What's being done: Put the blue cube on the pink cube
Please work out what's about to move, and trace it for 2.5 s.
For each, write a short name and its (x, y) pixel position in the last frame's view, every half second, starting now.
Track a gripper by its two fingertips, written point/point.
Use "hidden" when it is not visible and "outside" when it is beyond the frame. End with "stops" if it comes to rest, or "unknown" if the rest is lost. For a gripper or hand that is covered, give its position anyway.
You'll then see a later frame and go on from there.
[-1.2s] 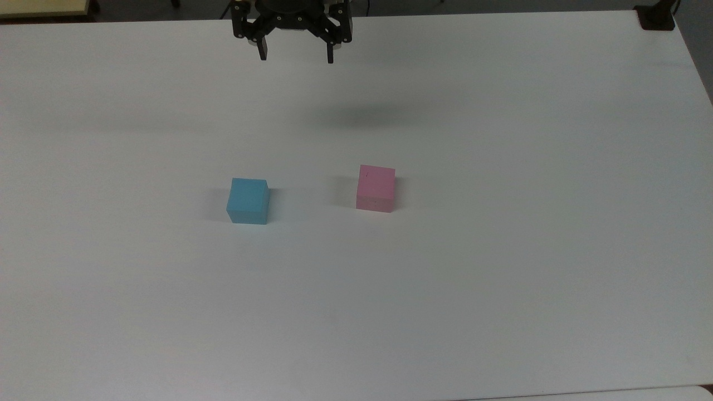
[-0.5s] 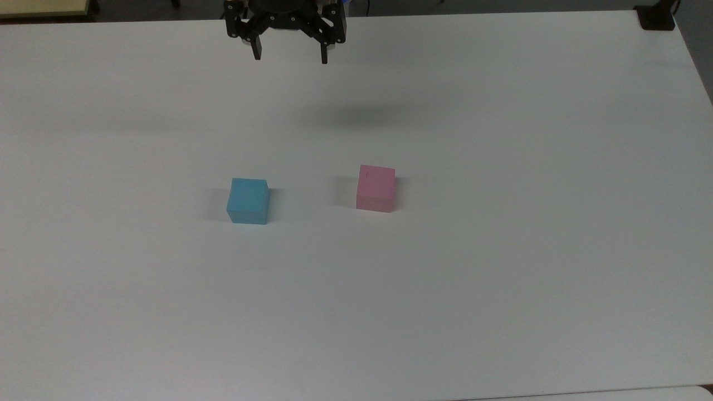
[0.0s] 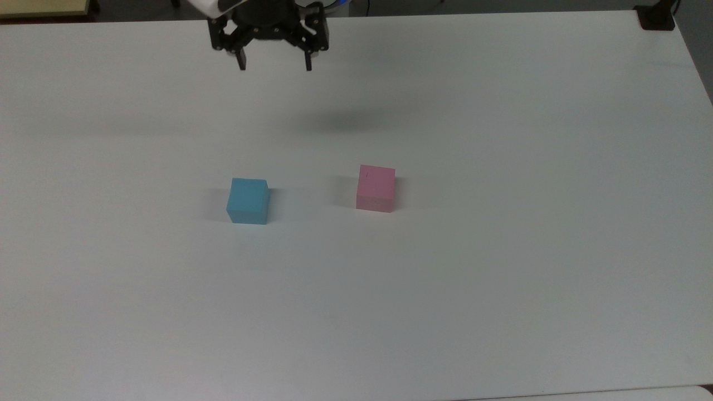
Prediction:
blue cube: (248, 200) (248, 200) (248, 200) (253, 201) (313, 184) (368, 176)
gripper: (244, 67)/(305, 69) (221, 140)/(275, 144) (217, 186)/(265, 194) (227, 191)/(261, 197) (287, 177)/(318, 179) (363, 166)/(393, 168)

